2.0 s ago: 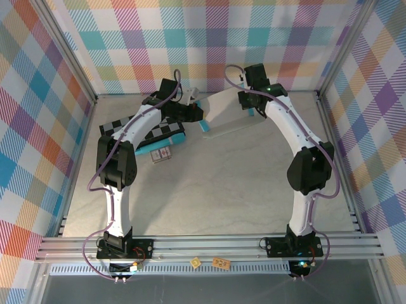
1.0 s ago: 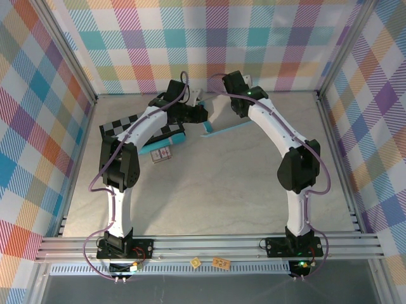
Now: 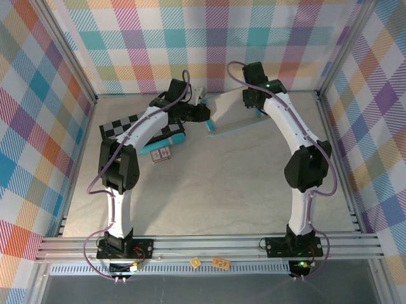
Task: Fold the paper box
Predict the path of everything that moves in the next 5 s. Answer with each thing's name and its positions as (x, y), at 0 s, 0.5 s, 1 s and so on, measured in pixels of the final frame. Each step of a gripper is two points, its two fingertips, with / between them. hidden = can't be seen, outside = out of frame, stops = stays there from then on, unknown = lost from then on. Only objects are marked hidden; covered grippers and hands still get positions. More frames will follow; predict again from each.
teal and white paper box: (234, 112) (236, 112) (235, 113) (233, 135) (230, 149) (227, 150) (226, 149) (225, 149) (221, 155) (219, 159) (219, 160)
robot's left gripper: (211, 116)/(211, 116) (213, 116)/(213, 116) (211, 115)/(212, 115) (211, 128)/(212, 128) (206, 148)/(209, 148) (203, 144)/(205, 144) (205, 144)/(205, 144) (202, 145)/(202, 145) (197, 157)/(197, 157) (197, 158)/(197, 158) (193, 160)/(196, 159)
robot's right gripper: (255, 99)/(260, 99) (261, 99)/(261, 99) (257, 100)/(258, 100) (258, 119)/(258, 119) (253, 141)/(253, 141) (251, 140)/(251, 140) (250, 137)/(251, 137) (249, 137)/(249, 137) (243, 146)/(243, 146) stops

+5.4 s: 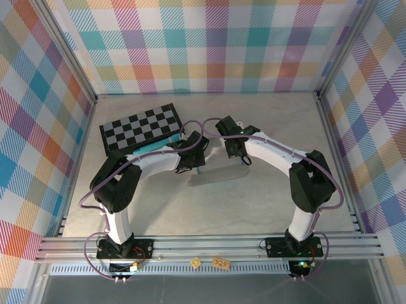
robot's left gripper: (194, 160)/(195, 160) (192, 161)/(195, 161) (193, 160)/(193, 160) (185, 160)/(196, 159) (187, 157)/(196, 155) (191, 156)/(198, 155) (194, 156)/(194, 156) (190, 159)/(194, 158) (188, 154)/(199, 152) (190, 160)/(197, 158) (195, 161)/(195, 161)

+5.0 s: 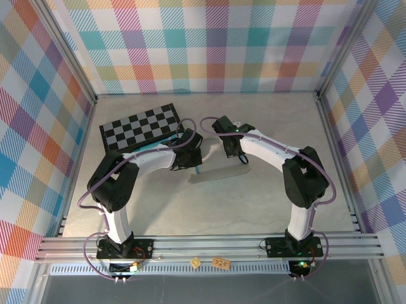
teal and white paper box: (218, 160) (219, 159) (232, 148) (245, 144) (245, 149) (242, 153) (242, 153) (242, 154) (242, 154) (241, 155) (239, 155)
robot's left gripper: (195, 161)/(195, 161) (189, 157)/(200, 155) (182, 126)/(195, 120) (183, 119)/(196, 113) (185, 125)/(197, 120) (199, 133)/(210, 130) (202, 139)/(212, 136) (179, 142)/(189, 138) (182, 142)/(191, 138) (184, 138)/(191, 135) (184, 139)/(191, 137)
robot's right gripper: (240, 148)/(241, 148) (242, 147)/(242, 147) (258, 150)/(258, 150) (264, 163)/(264, 163) (250, 177)/(250, 177) (246, 171)/(247, 177) (247, 133)/(254, 145) (223, 128)/(233, 133) (224, 134)/(230, 137) (230, 132)/(230, 132) (243, 124)/(243, 125)

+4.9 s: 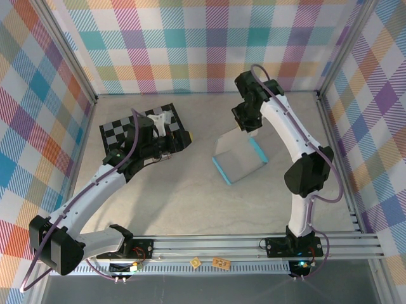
teal and white paper box: (239, 156) (236, 153) (234, 156) (234, 156) (234, 156) (233, 156) (234, 155) (235, 151) (233, 146) (229, 140) (224, 142)
robot's left gripper: (184, 139)/(191, 136) (187, 142)/(195, 140) (188, 146)/(195, 145) (188, 149)/(197, 148) (193, 149)/(203, 149) (198, 147)/(207, 148) (205, 147)/(210, 147) (207, 143)/(210, 143) (210, 140)/(210, 140) (206, 136)/(206, 136) (201, 127)/(201, 127)
robot's right gripper: (242, 126)/(242, 126) (243, 128)/(243, 129) (243, 127)/(243, 130) (247, 108)/(252, 119) (258, 136)/(270, 140) (256, 142)/(265, 143) (256, 142)/(265, 143) (256, 138)/(262, 139) (257, 140)/(258, 140) (251, 134)/(251, 134) (244, 129)/(244, 129)

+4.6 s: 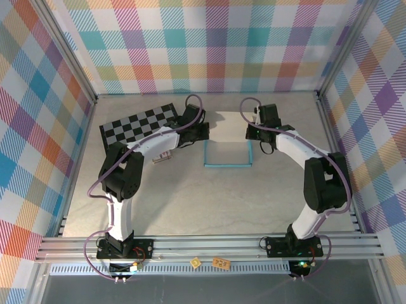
teal and white paper box: (228, 139) (223, 142) (219, 146) (218, 151) (217, 155) (219, 156) stops
robot's left gripper: (205, 132)/(205, 132) (201, 130)/(201, 130) (199, 138)/(199, 138) (198, 144)/(198, 144) (199, 153)/(199, 153) (199, 155)/(200, 155) (201, 154)/(201, 154) (202, 153)/(203, 153) (203, 152)/(203, 152) (203, 152)/(204, 152) (203, 151)/(207, 151)
robot's right gripper: (250, 130)/(250, 130) (243, 131)/(243, 131) (243, 139)/(243, 139) (241, 142)/(241, 142) (239, 150)/(239, 149) (241, 152)/(248, 152) (241, 145)/(254, 147) (251, 111)/(260, 116) (242, 131)/(249, 135) (240, 139)/(246, 143) (240, 140)/(244, 143)

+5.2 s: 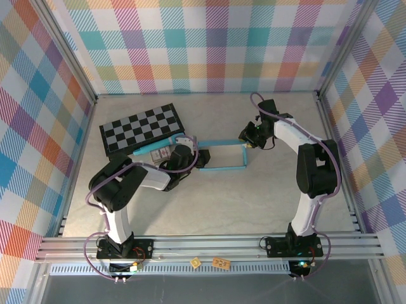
robot's left gripper: (201, 152)/(208, 152) (203, 159)/(213, 159) (186, 132)/(196, 125) (191, 146)/(197, 139) (192, 148)/(197, 143) (193, 145)/(197, 140) (189, 149)/(195, 144) (193, 151)/(197, 147) (195, 152)/(197, 149) (196, 155)/(197, 154) (194, 159)/(197, 155)
robot's right gripper: (240, 140)/(244, 143) (241, 140)/(244, 143) (240, 141)/(244, 143) (237, 141)/(241, 144) (236, 143)/(240, 145) (236, 144)/(240, 146) (235, 144)/(239, 146) (235, 144)/(239, 146) (236, 145)/(240, 147) (237, 148)/(240, 150) (237, 150)/(242, 152)

